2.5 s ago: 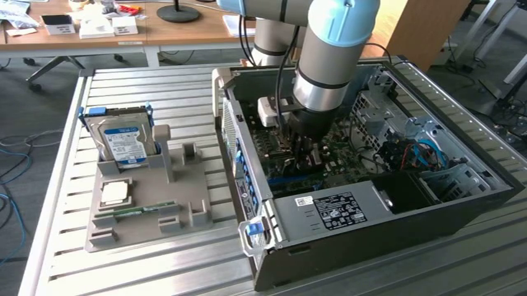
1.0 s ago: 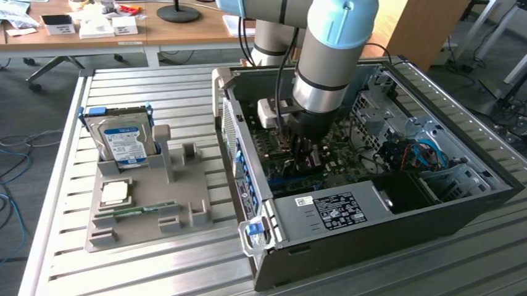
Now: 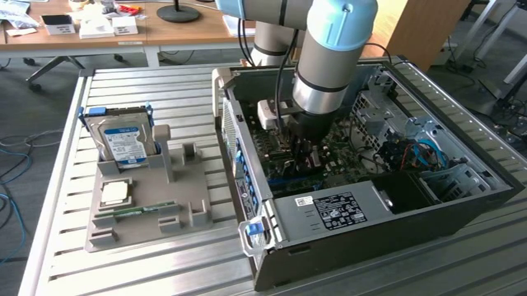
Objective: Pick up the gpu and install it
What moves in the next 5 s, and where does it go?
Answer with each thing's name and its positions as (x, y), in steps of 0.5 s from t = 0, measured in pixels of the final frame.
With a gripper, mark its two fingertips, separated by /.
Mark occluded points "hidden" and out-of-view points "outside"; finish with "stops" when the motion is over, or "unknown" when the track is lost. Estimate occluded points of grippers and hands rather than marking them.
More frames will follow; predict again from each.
gripper: (293, 167)/(296, 174) (293, 167)/(296, 174) (293, 167)/(295, 174) (293, 167)/(295, 174) (292, 164)/(297, 176) (291, 162)/(298, 179) (291, 161)/(298, 177) (292, 158)/(299, 175) stops

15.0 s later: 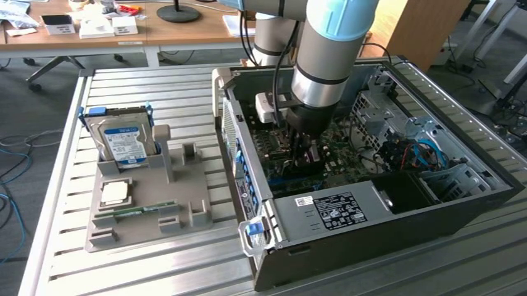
gripper: (292, 161)/(294, 168) (292, 162)/(294, 169) (292, 162)/(294, 169) (292, 162)/(294, 169) (291, 159)/(295, 171) (290, 155)/(297, 174) (290, 155)/(297, 174) (291, 152)/(298, 171) (292, 147)/(300, 166) (293, 141)/(301, 161) (294, 137)/(302, 157)

